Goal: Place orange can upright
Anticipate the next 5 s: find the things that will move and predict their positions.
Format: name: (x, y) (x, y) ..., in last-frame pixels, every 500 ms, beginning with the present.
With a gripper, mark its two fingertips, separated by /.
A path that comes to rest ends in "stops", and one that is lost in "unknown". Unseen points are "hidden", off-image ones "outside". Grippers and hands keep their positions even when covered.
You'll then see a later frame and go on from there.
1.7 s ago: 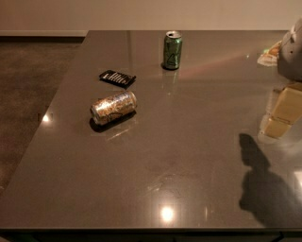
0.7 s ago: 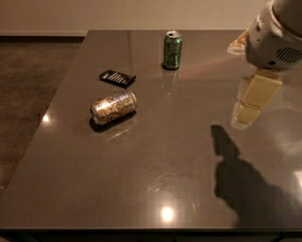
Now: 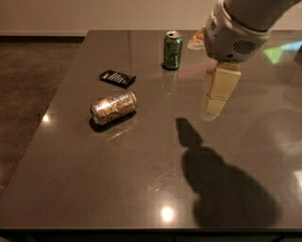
robot gripper: (208, 118)/(190, 46) (193, 118)/(166, 51) (179, 117)/(147, 56) (169, 117)/(134, 59) (165, 115)/(129, 59) (159, 114)/(123, 61) (149, 114)/(113, 67) (142, 116)/(106, 74) (141, 120)/(106, 79) (141, 124)/(107, 82) (135, 123)/(111, 90)

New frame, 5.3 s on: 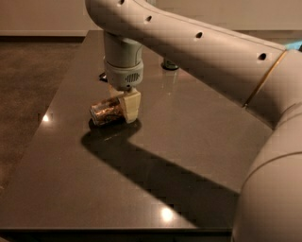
orange can: (114, 110) (117, 106) (123, 96) (131, 86) (137, 77) (140, 75) (141, 74) (144, 69) (149, 65) (152, 64) (153, 66)
robot gripper: (130, 121)/(116, 97) (133, 114)/(118, 92) (140, 102)/(123, 83) (150, 88)/(128, 71) (157, 77)/(131, 64) (157, 70)/(129, 63) (157, 68)/(129, 63) (160, 63)/(132, 56) (163, 58)/(136, 53) (162, 56)/(141, 53) (154, 59)/(150, 54)

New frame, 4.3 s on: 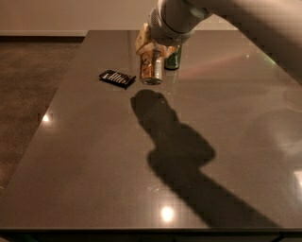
orange can: (151, 64) (153, 66) (154, 67) (155, 70) (155, 73) (156, 78) (158, 84) (157, 88) (156, 91) (155, 94) (154, 95)
robot gripper: (164, 55)/(138, 52) (156, 58)/(147, 53) (148, 61)/(155, 54) (144, 64)/(161, 56) (143, 68)/(159, 59) (143, 73)/(159, 64) (145, 79)/(159, 69) (145, 85)/(158, 73) (144, 89)/(157, 77) (145, 91)/(155, 79) (144, 93)/(154, 80)

